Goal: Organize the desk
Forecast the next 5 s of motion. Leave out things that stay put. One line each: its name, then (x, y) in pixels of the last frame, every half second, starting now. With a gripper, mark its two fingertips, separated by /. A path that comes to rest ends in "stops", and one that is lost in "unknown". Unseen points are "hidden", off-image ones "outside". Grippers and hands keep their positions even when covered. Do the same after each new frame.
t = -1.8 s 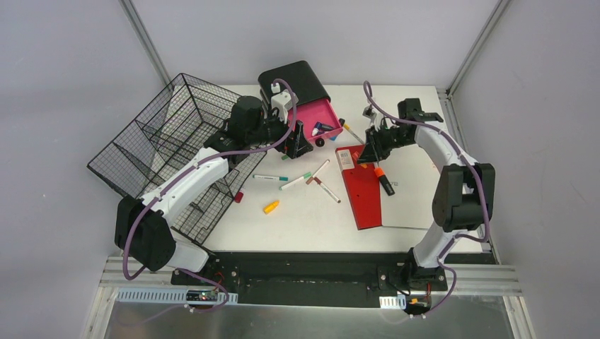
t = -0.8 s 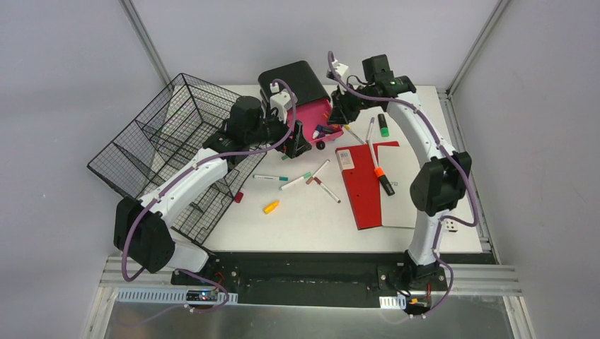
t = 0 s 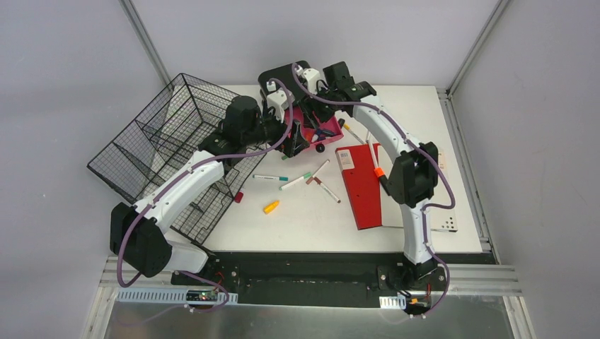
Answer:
robot's left gripper: (292, 129)/(310, 143) (291, 129)/(309, 143) (293, 132)/(310, 148) (292, 143)/(309, 165) (271, 173)/(291, 187) (267, 192)/(286, 203) (265, 200)/(279, 209) (270, 205)/(274, 208) (273, 206)/(276, 208) (280, 203)/(283, 205) (288, 199)/(291, 202)
robot's right gripper: (305, 125)/(315, 116) (330, 133)/(339, 126) (367, 166)/(375, 158) stops

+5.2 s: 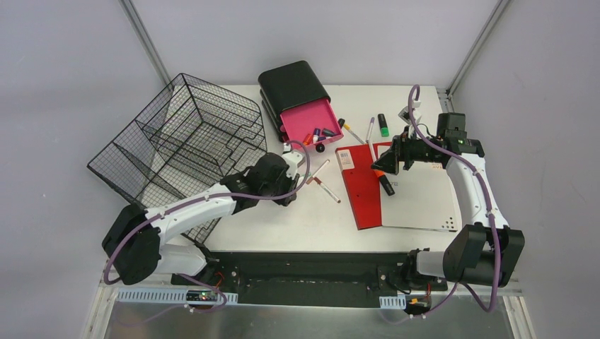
small yellow item: hidden (304, 172) (308, 161) (315, 151) (329, 130) hidden hidden hidden hidden (308, 130) (308, 130)
robot's left gripper: (292, 194)/(295, 196) (303, 174)/(307, 176) (308, 162)/(311, 164) (314, 155)/(317, 157) (330, 133)/(333, 135) (324, 119)/(327, 121) (299, 117)/(310, 123) (292, 117)/(314, 130) (275, 155)/(296, 166) (256, 181)/(271, 186) (247, 191)/(258, 194)

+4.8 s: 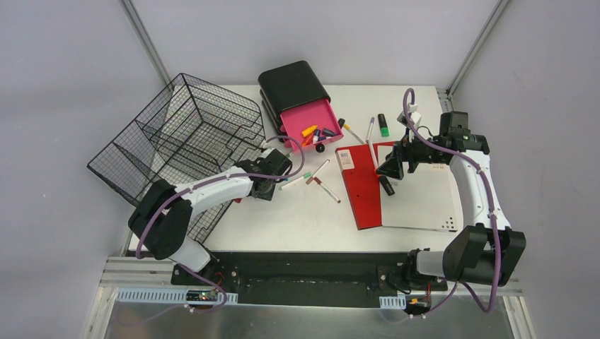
small dark red block: (238, 197) (238, 197) (238, 197) (239, 197) (240, 198) (244, 200) (254, 203) (266, 206) (271, 207) (287, 201) hidden
robot's left gripper: (250, 190)/(261, 193) (241, 193)/(252, 196) (235, 194)/(247, 198) (235, 194)/(245, 197) (237, 196)/(245, 198) (245, 199)/(249, 200) (254, 202)/(259, 205) (267, 206)/(270, 207) (273, 207)/(274, 208) (290, 200)/(292, 201) (310, 187)/(311, 188)

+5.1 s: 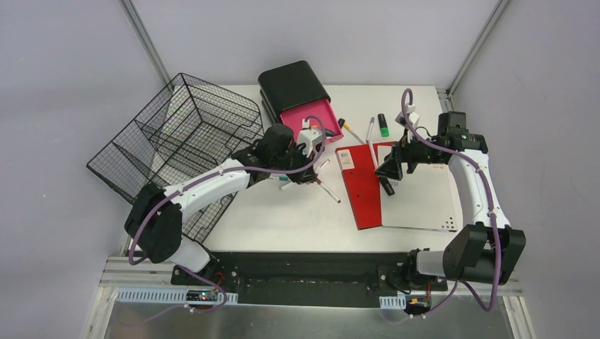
small yellow item: hidden hidden hidden hidden hidden hidden hidden hidden (308, 130) (308, 127) (303, 117)
robot's left gripper: (316, 177)/(317, 178) (327, 151)/(328, 152) (320, 131)/(321, 132) (301, 115)/(315, 126) (303, 122)/(321, 135) (307, 139)/(326, 151) (321, 150)/(335, 160) (329, 168)/(342, 178) (310, 166)/(326, 170) (314, 151)/(323, 152) (312, 130)/(320, 132)

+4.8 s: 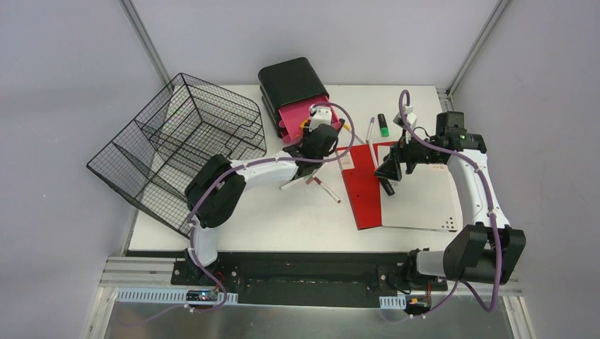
small yellow item: (307, 123) (297, 106) hidden hidden hidden hidden hidden hidden hidden hidden hidden
pink drawer with black knob: (309, 118) (304, 107) (302, 102) stops
robot's left gripper: (312, 139)/(321, 140) (304, 118)/(313, 119) (296, 108)/(312, 109) (300, 110)/(317, 114) (297, 115)/(313, 119) (299, 116)/(312, 117) (298, 113)/(308, 114) (301, 114)/(307, 114) (308, 129)/(315, 130) (315, 140)/(332, 146) (330, 161)/(344, 172)

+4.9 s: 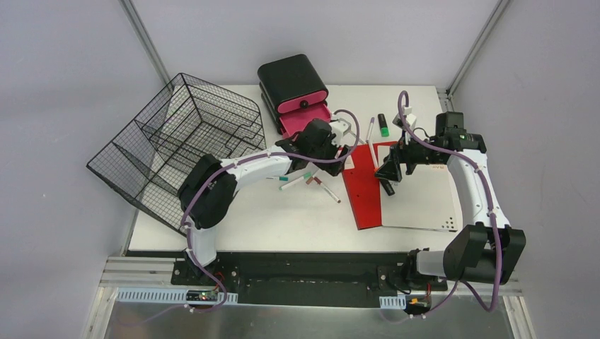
black highlighter with orange cap: (384, 182) (384, 182) (384, 182) (384, 182) (384, 182) (384, 182) (381, 174) (377, 166) (373, 159) (371, 158) (367, 157)
robot's left gripper: (329, 158)/(344, 169) (334, 178)/(346, 190) (329, 176)/(342, 187) (309, 158)/(327, 167) (306, 155)/(323, 165) (304, 159)/(321, 169) (311, 160)/(328, 169) (340, 170)/(354, 173) (359, 167)/(377, 168) (370, 166)/(373, 166) (365, 167)/(368, 167)
robot's right gripper: (375, 174)/(383, 162) (375, 174)/(383, 162) (376, 173)/(385, 161) (378, 173)/(393, 165) (377, 173)/(390, 168) (376, 174)/(384, 171) (377, 173)/(382, 172) (373, 155)/(377, 156) (371, 146)/(373, 148) (371, 145)/(373, 147) (365, 144)/(372, 150)

